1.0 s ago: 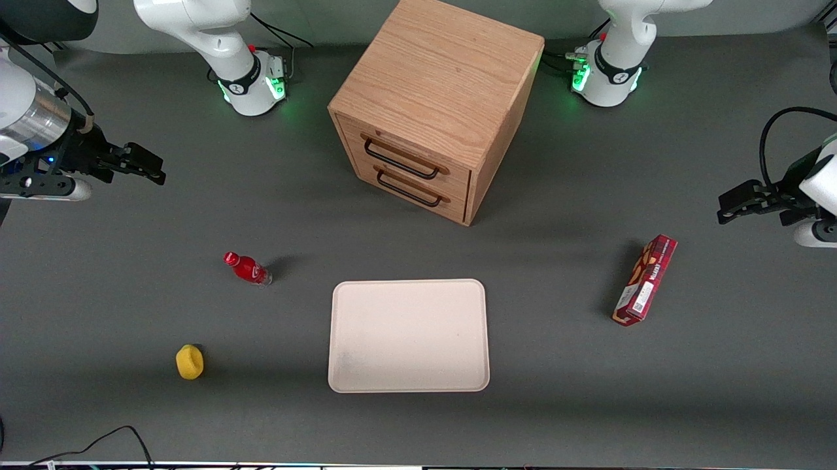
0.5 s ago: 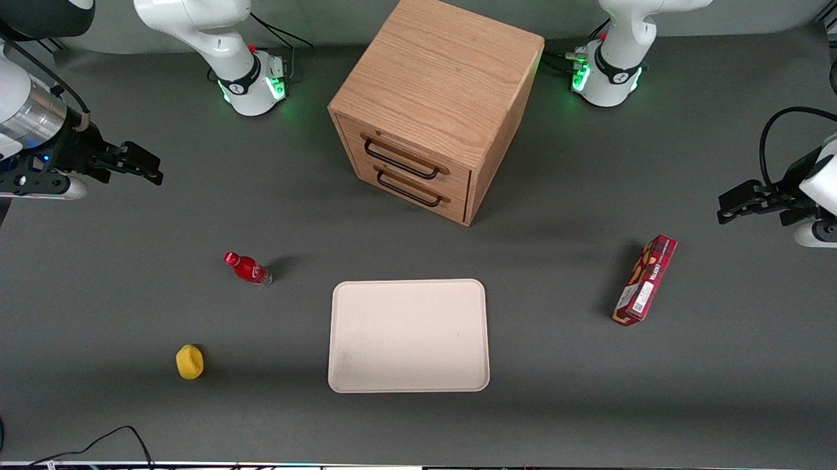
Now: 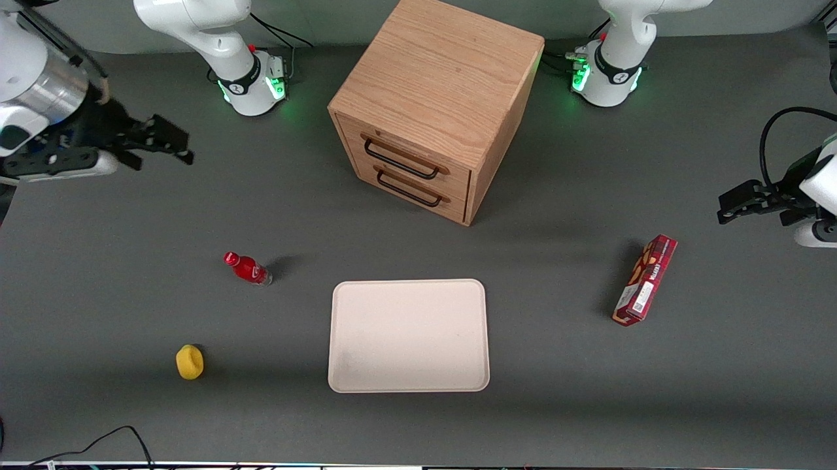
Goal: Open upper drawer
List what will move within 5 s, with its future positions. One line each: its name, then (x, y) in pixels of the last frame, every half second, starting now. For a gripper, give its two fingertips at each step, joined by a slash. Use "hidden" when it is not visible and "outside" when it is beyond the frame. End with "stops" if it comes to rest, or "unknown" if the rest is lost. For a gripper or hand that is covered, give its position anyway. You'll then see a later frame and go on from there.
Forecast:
upper wooden drawer with black handle: (430, 110) (430, 110) (430, 110) (430, 110) (430, 110) (429, 112) (412, 142) (405, 156) (393, 177) (383, 194) (380, 200)
gripper: (144, 166)/(191, 161) (266, 165)/(307, 137) (349, 190)/(373, 152) (382, 197)/(402, 161) (387, 198)/(407, 163) (388, 201)/(408, 167) (372, 236)/(393, 203) (357, 250)/(379, 217) (345, 273)/(365, 239) (322, 297)/(344, 263) (300, 310)/(326, 272)

